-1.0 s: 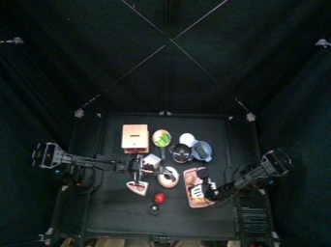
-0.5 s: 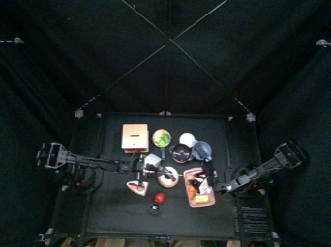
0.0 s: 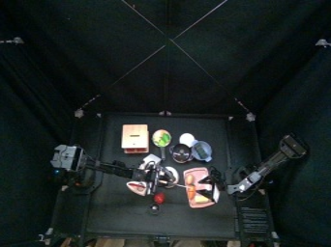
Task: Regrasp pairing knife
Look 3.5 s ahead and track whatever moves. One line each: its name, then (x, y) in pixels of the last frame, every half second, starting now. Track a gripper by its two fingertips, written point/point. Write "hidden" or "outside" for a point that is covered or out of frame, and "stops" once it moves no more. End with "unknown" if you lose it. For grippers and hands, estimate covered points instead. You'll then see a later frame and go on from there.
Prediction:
paring knife: (175, 185) (176, 185) (179, 183) (180, 182) (181, 183) (181, 185) (182, 187) (182, 189)
robot's left gripper: (171, 182)/(169, 188) (178, 184)/(176, 190) (180, 181)/(179, 187) (180, 182)/(179, 187) (180, 183)/(180, 188) (180, 185)/(180, 191) (181, 186)/(181, 192) (181, 190)/(180, 196)
robot's right gripper: (197, 192)/(200, 182) (200, 194)/(202, 183) (198, 190)/(200, 180) (196, 187)/(197, 180) (195, 188)/(196, 182) (196, 187)/(196, 185) (197, 189)/(197, 186) (196, 190)/(196, 188)

